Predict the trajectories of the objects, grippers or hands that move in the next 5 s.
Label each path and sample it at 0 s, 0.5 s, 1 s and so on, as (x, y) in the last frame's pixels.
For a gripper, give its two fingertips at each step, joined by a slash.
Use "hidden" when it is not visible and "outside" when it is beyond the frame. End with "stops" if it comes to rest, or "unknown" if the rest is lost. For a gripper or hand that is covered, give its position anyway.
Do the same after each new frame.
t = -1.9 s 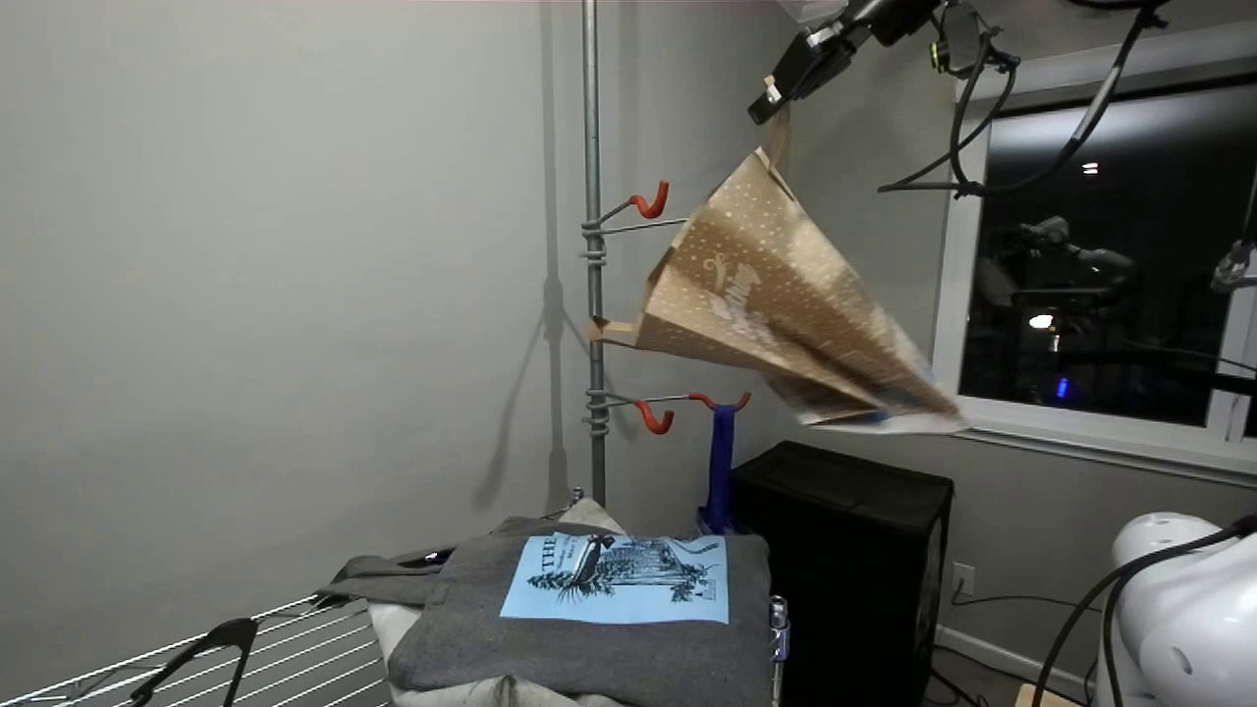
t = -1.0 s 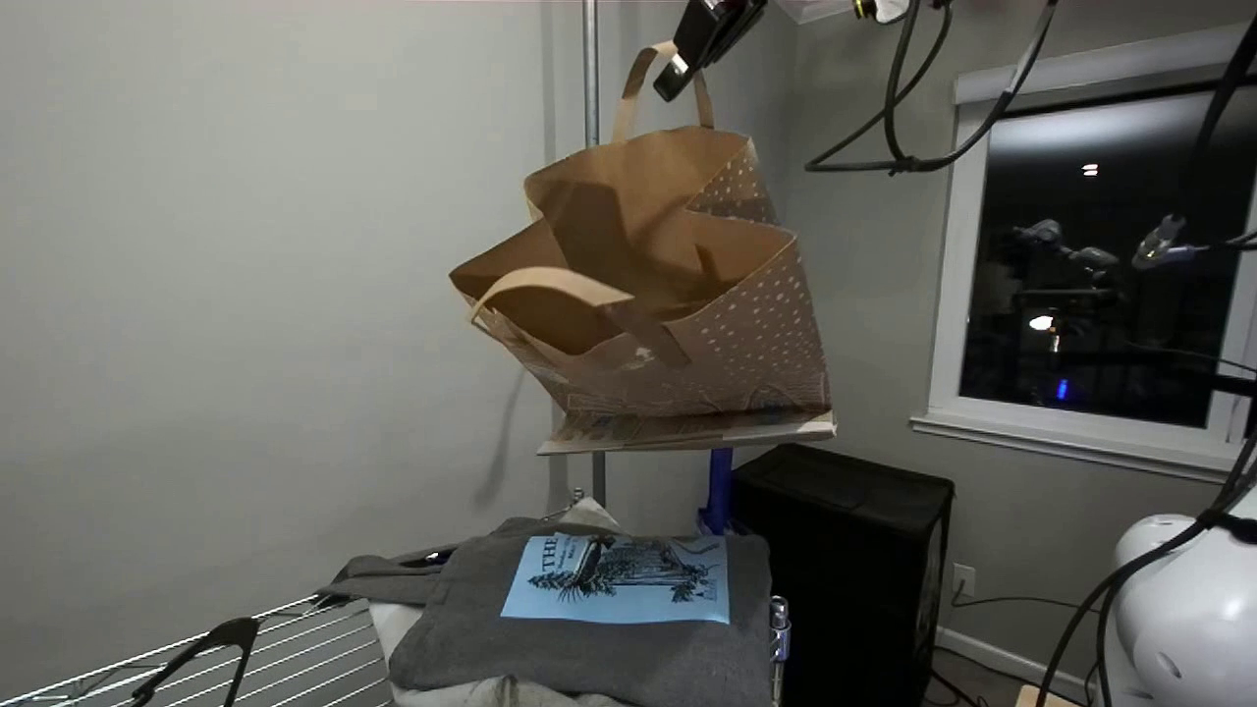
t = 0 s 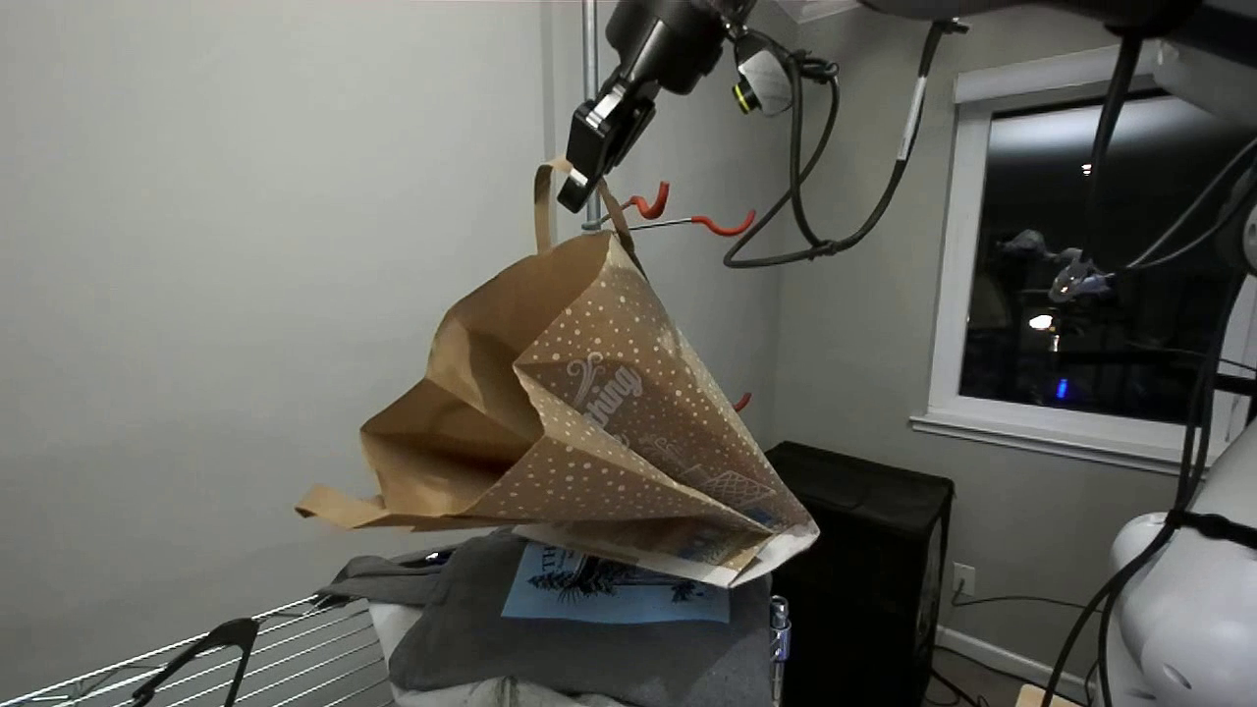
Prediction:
brown paper bag: (577, 420) (575, 486) (573, 552) (572, 605) stops
gripper: (570, 204)/(569, 205) (550, 242)/(545, 246) (556, 246)/(531, 267) (571, 232)/(532, 259) (628, 268)/(589, 294) (752, 324)/(713, 344) (837, 374)/(795, 383) (827, 413)/(784, 414) (819, 414)/(777, 415) (808, 416)/(765, 419) (779, 429)/(737, 431)

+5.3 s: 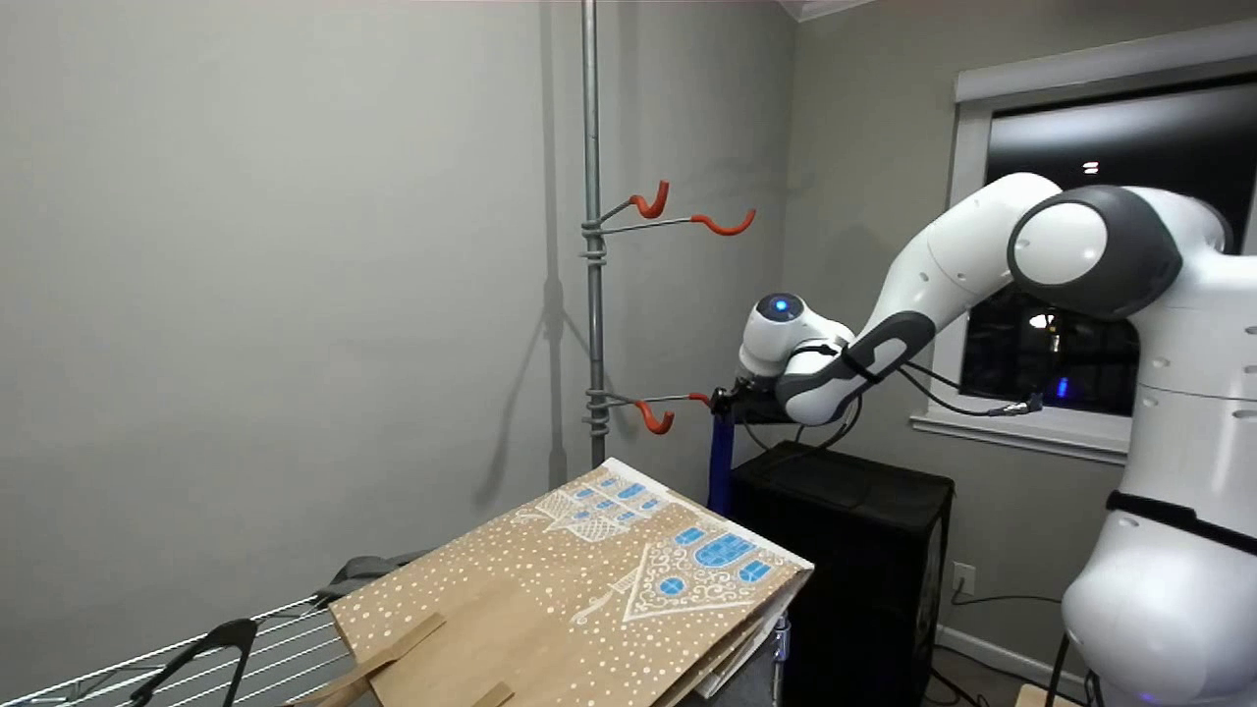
blue cow-print tote bag: (723, 560) (723, 560) (723, 560) (723, 560) (727, 555) (740, 538) (749, 515) (774, 503) (776, 491) (770, 467) (805, 454)
gripper: (765, 420)/(724, 421) (753, 428)/(713, 428) (745, 432)/(712, 432) (733, 433)/(720, 433) (726, 429)/(725, 429) (727, 396)/(726, 396) (742, 368)/(741, 368) (778, 347)/(777, 347) (768, 339)/(767, 339) (795, 285)/(794, 285) (778, 248)/(777, 248)

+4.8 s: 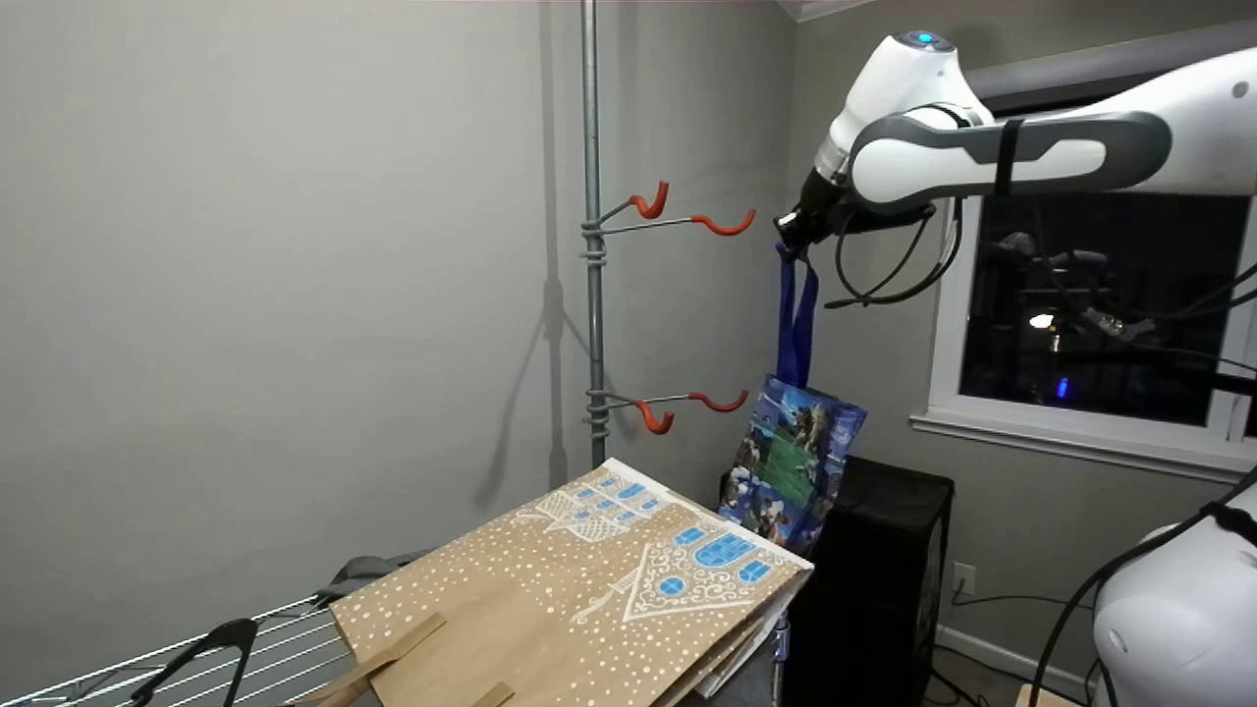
blue cow-print tote bag: (786, 452) (767, 460) (734, 467) (769, 470) (767, 465) (754, 428) (734, 399) (698, 379) (670, 349) (629, 413) (598, 473)
gripper: (788, 260)/(788, 260) (753, 250)/(752, 250) (744, 254)/(743, 254) (748, 254)/(748, 254) (742, 240)/(741, 240) (729, 142)/(728, 142) (686, 94)/(685, 94) (595, 48)/(594, 48) outside (387, 76)/(385, 76) (314, 207)/(311, 208)

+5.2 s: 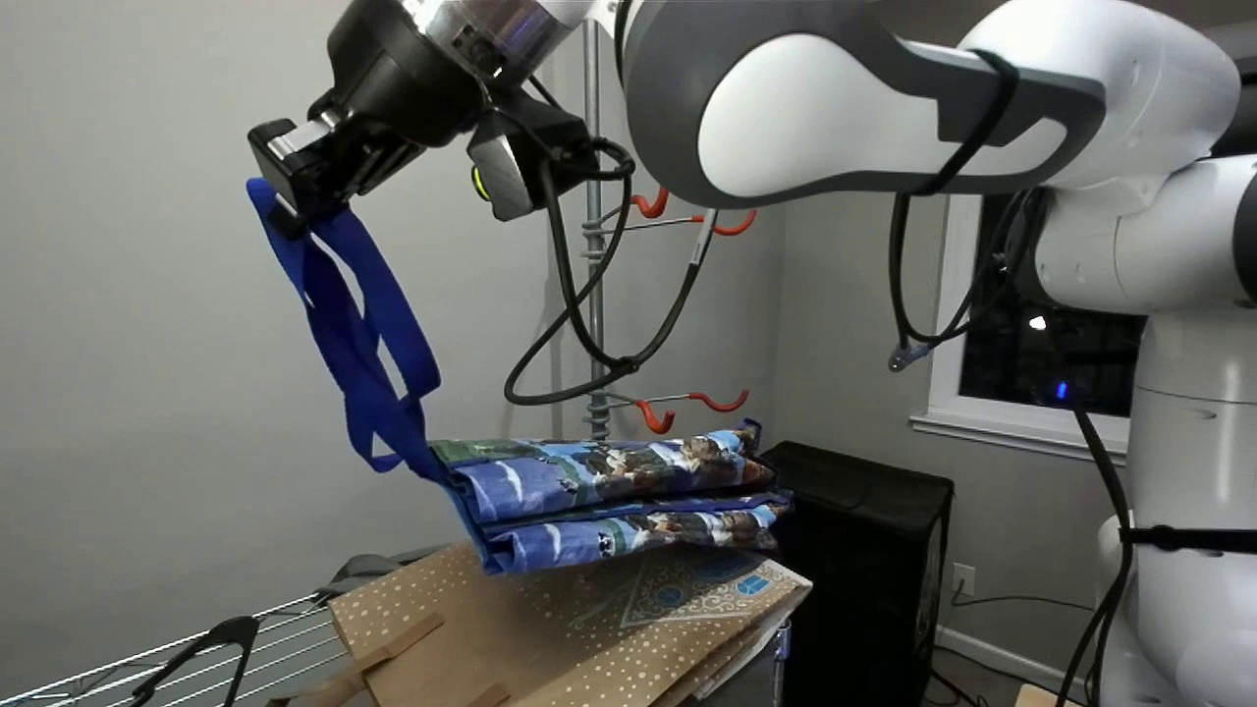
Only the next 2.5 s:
blue cow-print tote bag: (589, 489) (597, 577) stops
gripper: (289, 227)/(287, 228) (277, 230)/(237, 241) (326, 204)/(240, 224) (457, 131)/(385, 147) (616, 160)/(574, 182) (667, 221)/(635, 249)

